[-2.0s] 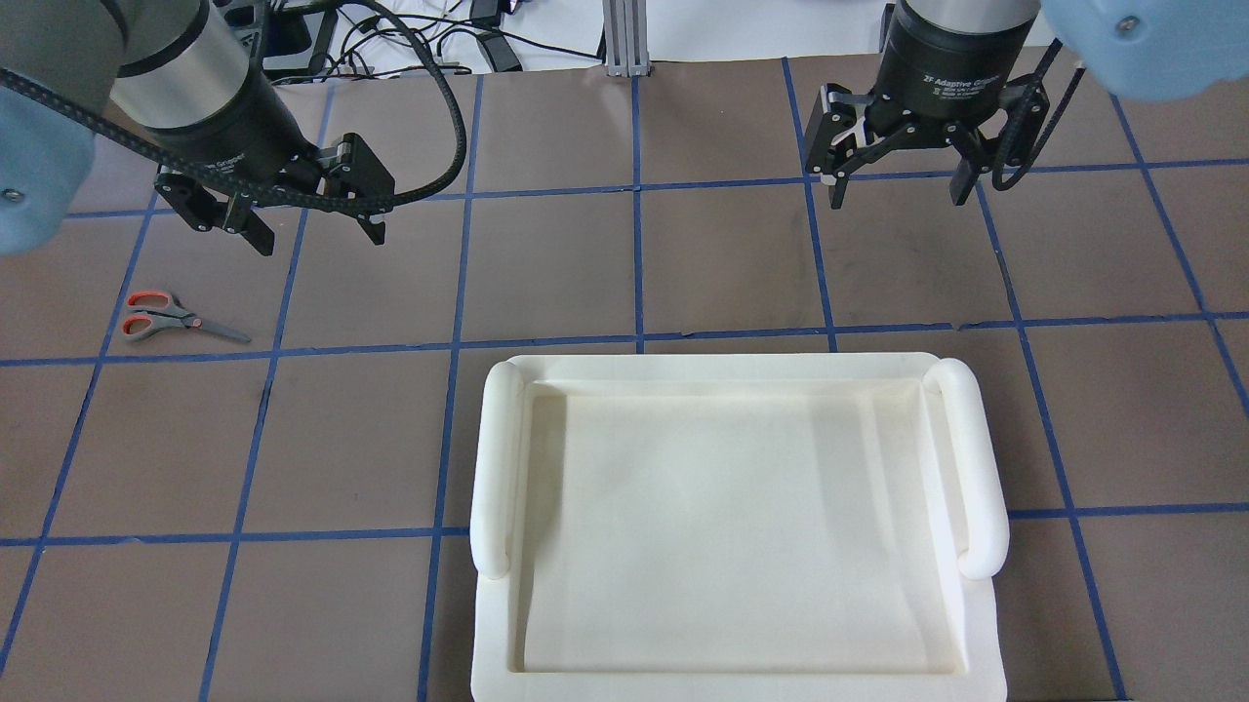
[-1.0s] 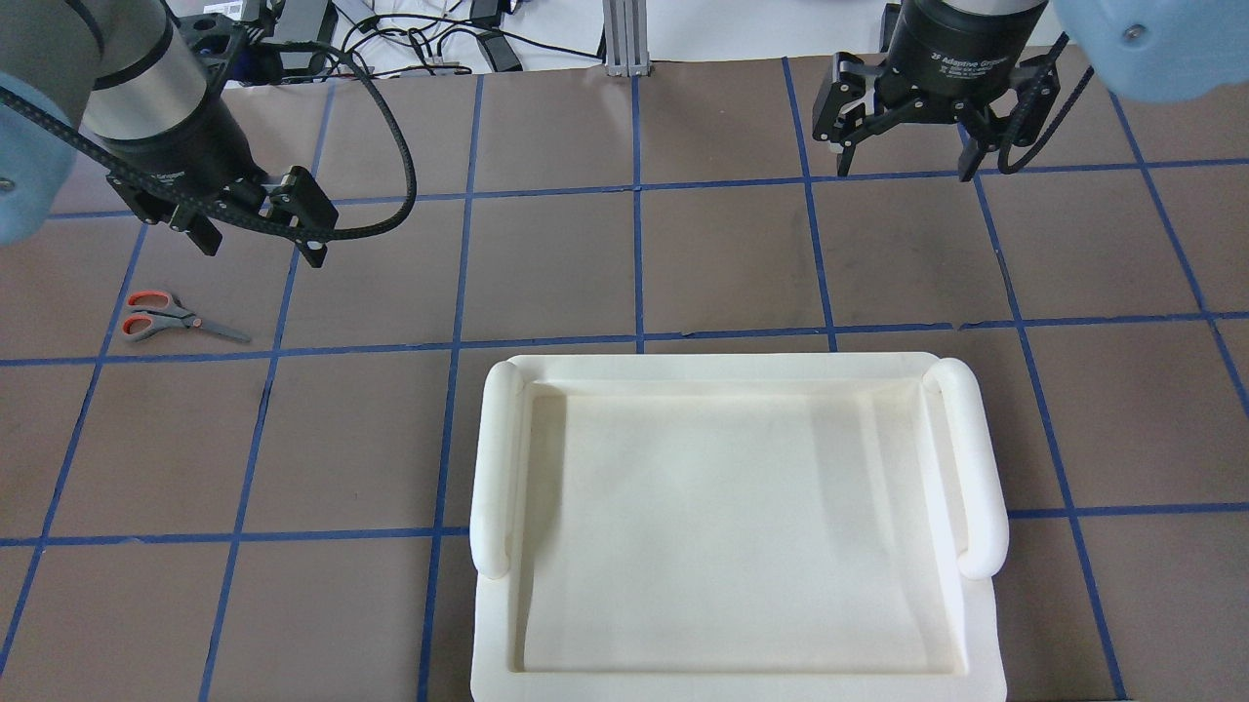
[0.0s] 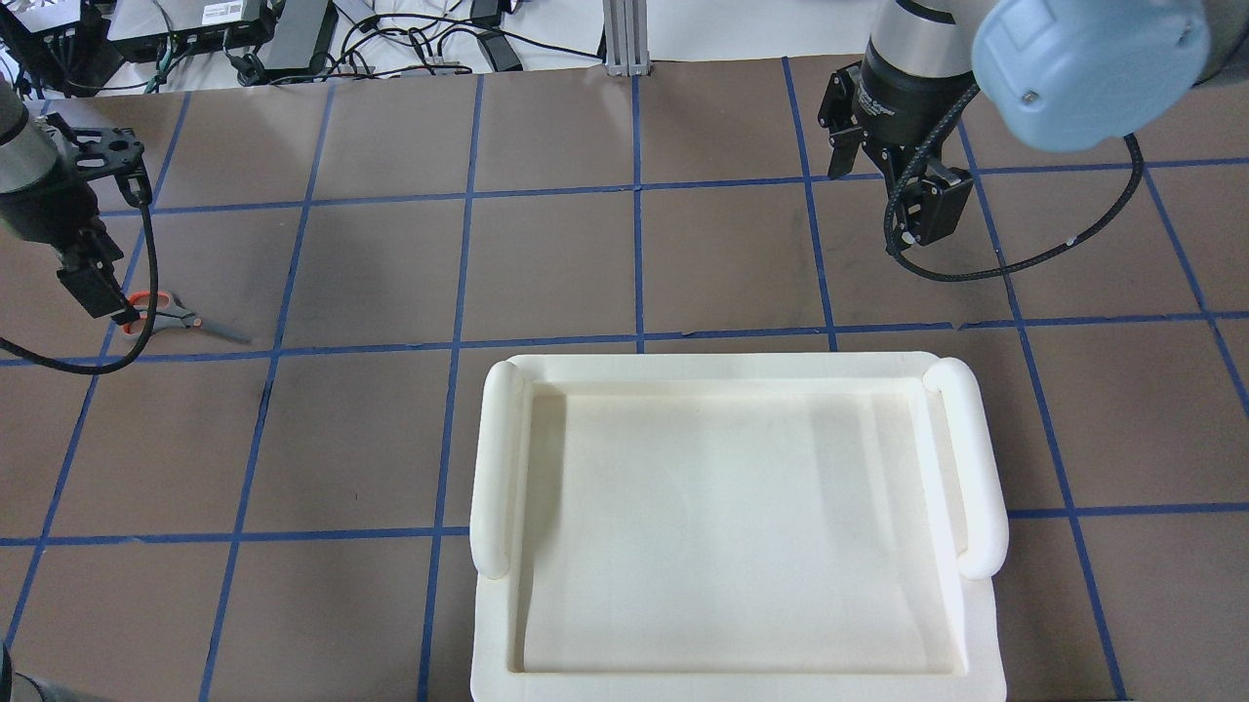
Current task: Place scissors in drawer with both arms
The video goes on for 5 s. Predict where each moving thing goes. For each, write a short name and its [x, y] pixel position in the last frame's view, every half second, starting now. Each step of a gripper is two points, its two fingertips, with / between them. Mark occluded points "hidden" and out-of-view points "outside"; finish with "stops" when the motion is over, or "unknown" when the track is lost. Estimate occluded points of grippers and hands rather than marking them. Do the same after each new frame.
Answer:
orange-handled scissors: [176, 320] [176, 320] [176, 320] [176, 320] [176, 320] [176, 320] [176, 320] [175, 319] [170, 313] [164, 295] [172, 280]
robot's left gripper: [119, 265]/[135, 321] [170, 239]/[160, 301] [169, 254]/[146, 313] [187, 278]/[155, 331] [196, 291]/[163, 339] [199, 298]/[170, 340] [195, 311]/[179, 334] [194, 313]/[181, 333] [187, 305]/[175, 325] [176, 292]/[165, 312] [187, 272]/[176, 293]
robot's right gripper: [840, 180]/[894, 248] [764, 215]/[792, 284] [709, 264]/[727, 329] [686, 287]/[695, 350] [690, 308]/[695, 368] [693, 320]/[699, 379] [696, 331]/[702, 388] [697, 338]/[702, 394] [695, 345]/[700, 399] [694, 350]/[700, 404] [696, 355]/[703, 408]

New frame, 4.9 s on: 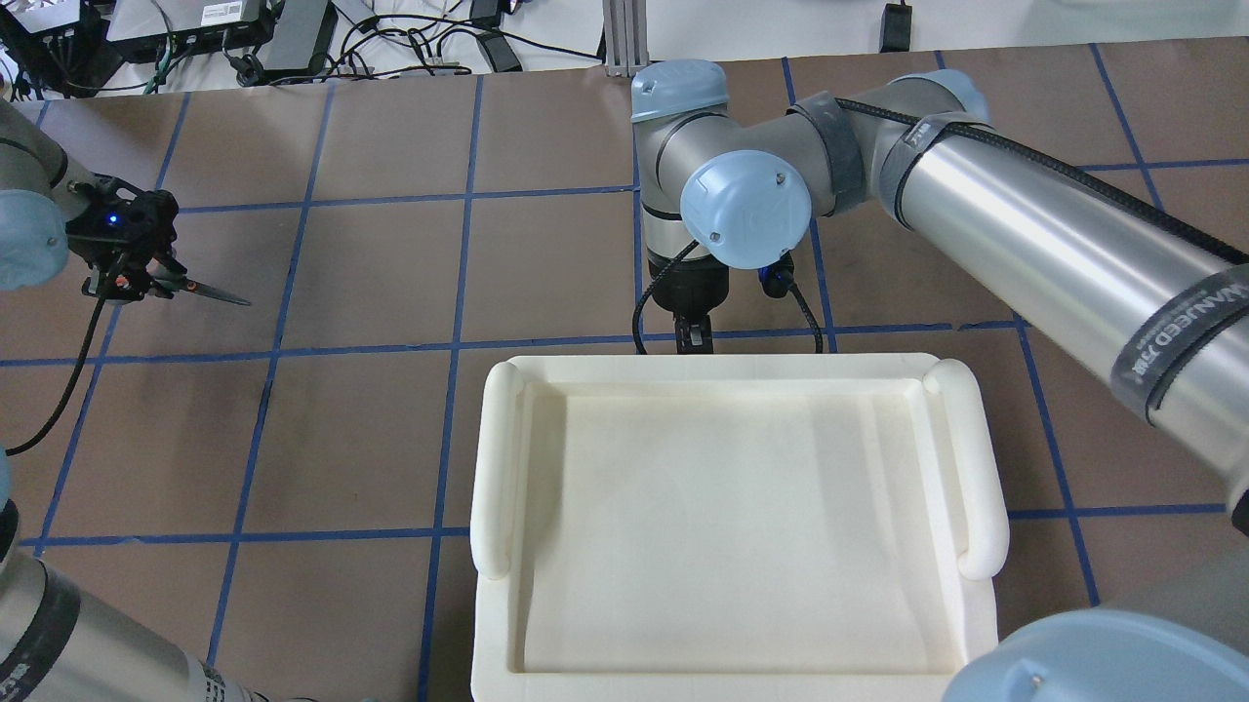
orange-handled scissors: [170, 283] [184, 269] [196, 261] [215, 259] [247, 259] [258, 259] [271, 260] [280, 263] [281, 262] [280, 257] [285, 252]
wooden drawer with white handle: hidden hidden [701, 440] [701, 424] [697, 396] [699, 378] [701, 359] [703, 348] [703, 336] [703, 328] [703, 324]
robot's left gripper: [185, 275]/[173, 296] [193, 262]/[182, 285] [201, 250]/[190, 274] [218, 248]/[208, 274] [251, 248]/[241, 275] [261, 248]/[252, 275] [273, 248]/[264, 275] [282, 253]/[274, 280] [283, 253]/[274, 281] [283, 249]/[274, 277] [284, 241]/[275, 269]
robot's right gripper: [695, 356]/[702, 409] [690, 337]/[700, 391] [689, 311]/[701, 367] [684, 289]/[701, 345] [678, 267]/[696, 322] [681, 248]/[699, 304] [685, 226]/[704, 281] [686, 215]/[707, 269] [688, 205]/[710, 258] [691, 187]/[713, 241] [697, 171]/[719, 228]

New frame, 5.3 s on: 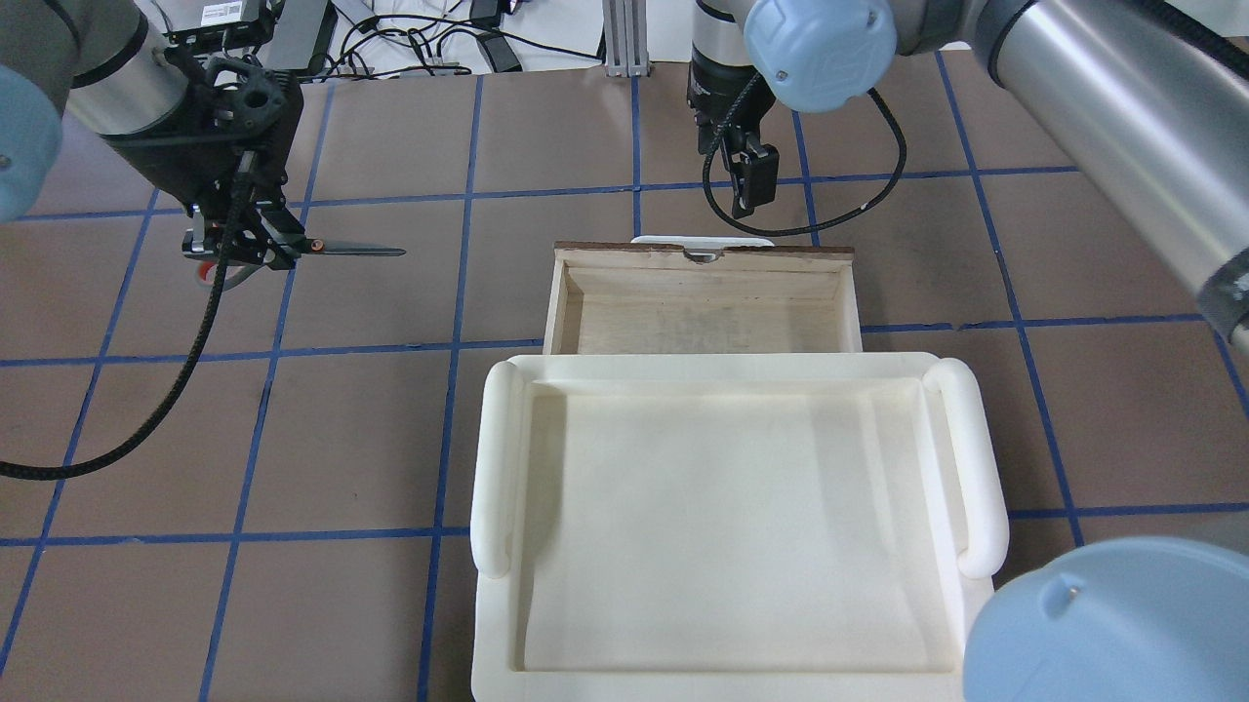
orange-handled scissors: [293, 250] [416, 264] [521, 287] [582, 285] [622, 305] [642, 318] [660, 327] [663, 340] [664, 350] [665, 360] [665, 367]
robot's left gripper: [302, 239]/[294, 267] [420, 250]/[417, 278] [530, 274]/[530, 301] [587, 270]/[589, 297] [623, 293]/[625, 319] [643, 302]/[644, 327] [661, 320]/[662, 345] [661, 332]/[663, 357] [661, 338]/[662, 363] [660, 348]/[662, 374] [657, 333]/[663, 388]
robot's right gripper: [715, 152]/[748, 211] [807, 95]/[884, 137] [877, 82]/[981, 95] [905, 78]/[1017, 81] [917, 75]/[1030, 67] [918, 74]/[1032, 66] [917, 74]/[1031, 66] [918, 72]/[1033, 64] [900, 71]/[1013, 67] [889, 112]/[1000, 109] [886, 141]/[996, 138]

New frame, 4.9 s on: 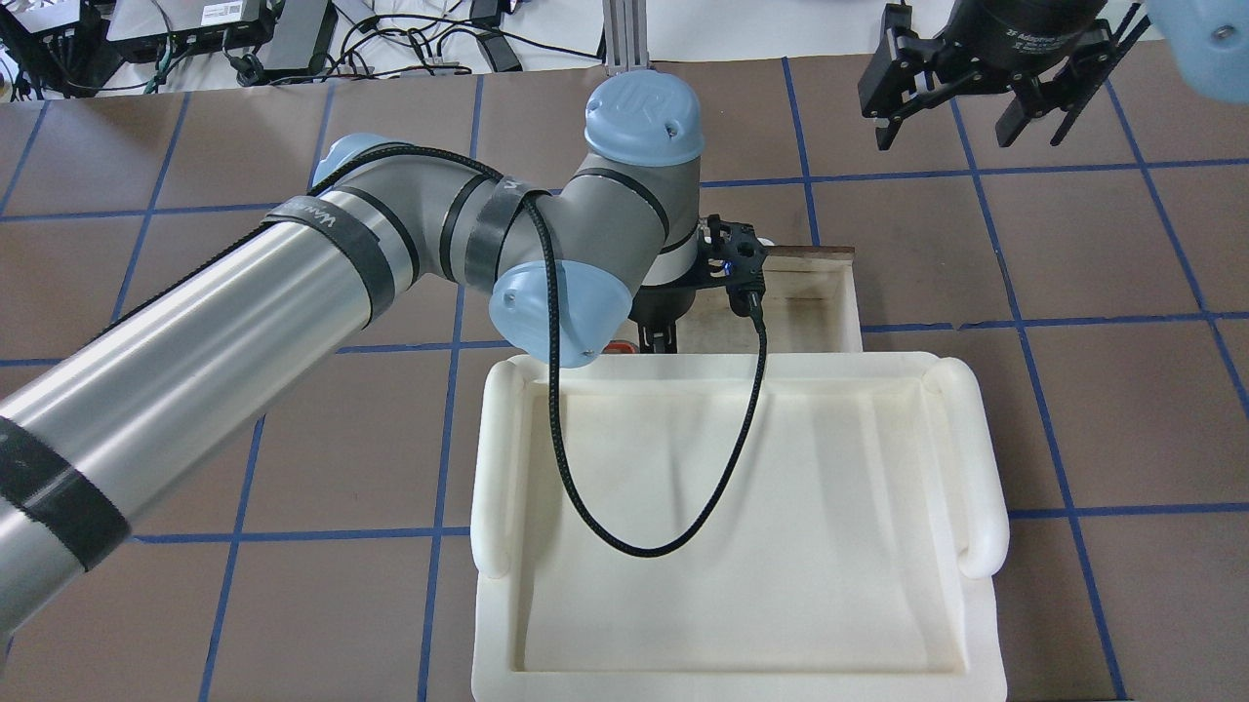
robot's left gripper: [658, 339]/[663, 386] [651, 285]/[659, 344] [523, 195]/[544, 257] [326, 146]/[376, 201] [254, 188]/[347, 206] [288, 239]/[388, 230] [302, 237]/[404, 231] stops
robot's right gripper: [886, 139]/[996, 136] [885, 143]/[996, 140] [885, 147]/[995, 143] [884, 155]/[994, 152] stops

